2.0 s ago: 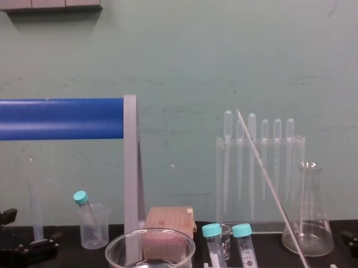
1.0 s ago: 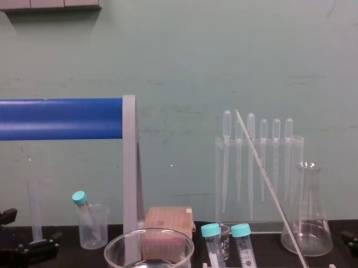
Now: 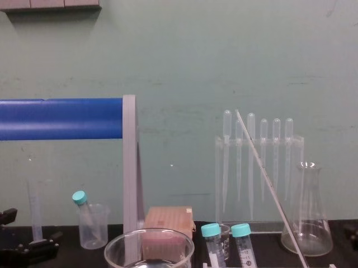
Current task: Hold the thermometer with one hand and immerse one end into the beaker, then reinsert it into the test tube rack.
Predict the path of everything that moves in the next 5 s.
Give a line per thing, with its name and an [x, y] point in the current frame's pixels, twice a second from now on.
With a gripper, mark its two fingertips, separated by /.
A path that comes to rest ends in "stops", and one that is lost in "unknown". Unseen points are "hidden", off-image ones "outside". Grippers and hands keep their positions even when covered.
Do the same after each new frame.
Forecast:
right gripper: [345, 229]/[357, 210] [308, 158]/[335, 145] [270, 86]/[311, 80] [239, 127]/[279, 127] [231, 148]/[271, 147] [227, 157]/[267, 156] [224, 160]/[263, 157] [224, 161]/[261, 158] [229, 160]/[257, 158] [236, 160]/[253, 158] [243, 159]/[248, 159]

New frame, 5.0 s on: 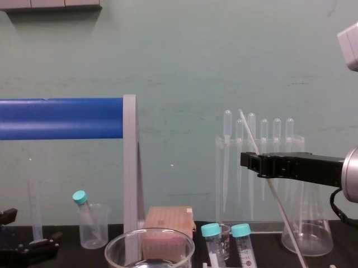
glass thermometer: [281, 208] [283, 188] [271, 116] [217, 91] [163, 85] [142, 128] [138, 161] [137, 172] [136, 181] [138, 181] [139, 181]
right gripper: [243, 159]/[248, 159] [247, 133]/[252, 133] [243, 51]/[248, 52] [193, 19]/[198, 19] [135, 0]/[139, 0] [110, 44]/[114, 45] [105, 89]/[109, 90] [103, 102]/[108, 102] [103, 112]/[107, 112] [106, 113]/[111, 114] [107, 113]/[111, 113]

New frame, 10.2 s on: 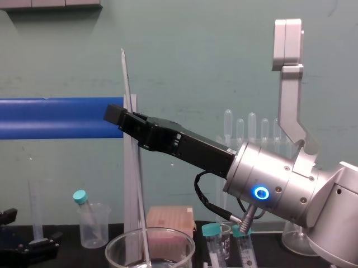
glass thermometer: [139, 181] [139, 181] [138, 168] [141, 125] [184, 89] [252, 67] [308, 106] [310, 127] [311, 149] [312, 170] [312, 186]
right gripper: [107, 112]/[111, 113] [107, 112]/[111, 113] [107, 99]/[111, 100] [110, 53]/[115, 53] [156, 17]/[160, 18] [227, 0]/[232, 0] [289, 25]/[294, 25] [288, 54]/[292, 55] [287, 84]/[291, 84] [286, 111]/[291, 111] [286, 127]/[290, 127]

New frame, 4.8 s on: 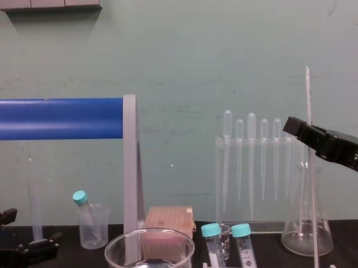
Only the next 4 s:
glass thermometer: [312, 183] [312, 189] [311, 191] [302, 197] [287, 205] [284, 207] stops
right gripper: [286, 125]/[291, 125] [285, 131]/[289, 131] [280, 129]/[292, 129] [276, 127]/[295, 129] [271, 126]/[300, 129] [309, 134]/[343, 131] [348, 202]/[355, 192] [355, 216]/[357, 203] [355, 215]/[357, 203]

